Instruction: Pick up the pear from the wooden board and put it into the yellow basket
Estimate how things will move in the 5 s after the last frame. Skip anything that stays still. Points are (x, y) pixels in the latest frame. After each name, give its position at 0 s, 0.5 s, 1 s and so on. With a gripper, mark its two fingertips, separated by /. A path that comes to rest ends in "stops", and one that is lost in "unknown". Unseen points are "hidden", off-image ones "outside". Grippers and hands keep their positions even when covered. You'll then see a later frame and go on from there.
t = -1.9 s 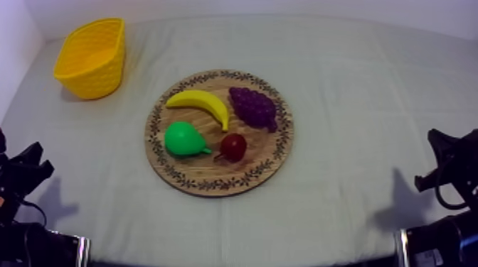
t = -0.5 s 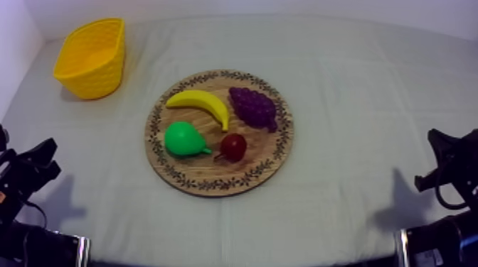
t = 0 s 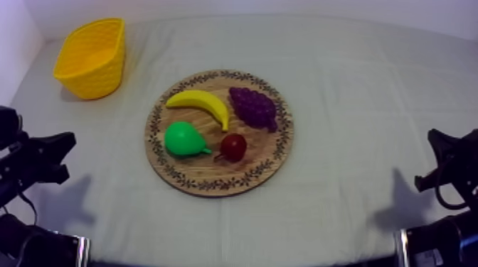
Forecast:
robot's left gripper: (75, 141)/(75, 141) (90, 129)/(90, 129) (116, 90)/(116, 90) (163, 56)/(163, 56) (177, 63)/(178, 63) (168, 66)/(168, 67) (158, 64)/(164, 81) (145, 67)/(157, 113) (153, 91)/(163, 135) (163, 111)/(174, 151) (167, 126)/(178, 163)

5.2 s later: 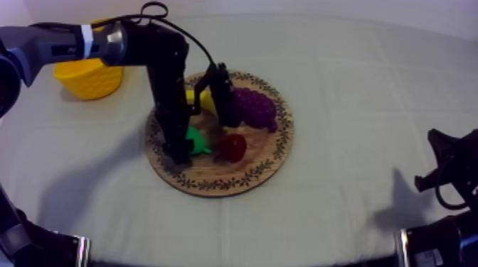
green toy pear: (185, 139) (185, 139) (184, 127) (184, 90) (174, 54) (163, 34) (147, 21) (121, 12) (103, 18) (85, 24) (84, 35)
robot's left gripper: (171, 128)/(182, 165) (173, 135)/(184, 160) (169, 128)/(181, 153) (167, 96)/(181, 124) (157, 51)/(177, 79) (141, 49)/(173, 61) (136, 43)/(174, 39) (98, 25)/(129, 18) (59, 23)/(87, 14) (63, 37)/(88, 29) (77, 53)/(100, 48)

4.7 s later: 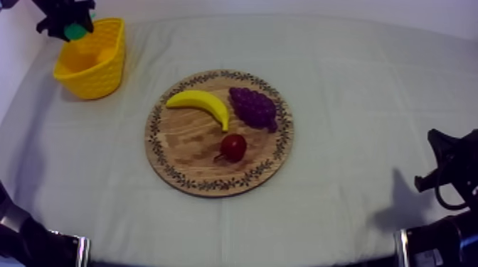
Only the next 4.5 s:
green toy pear: (78, 27) (88, 40) (98, 53) (102, 58) stops
robot's left gripper: (68, 44)/(92, 38) (78, 57)/(102, 52) (72, 59)/(104, 53) (63, 53)/(94, 47) (50, 52)/(77, 46) (32, 62)/(50, 59) (19, 90)/(30, 90) (27, 129)/(28, 129) (37, 148)/(37, 148) (44, 148)/(44, 148)

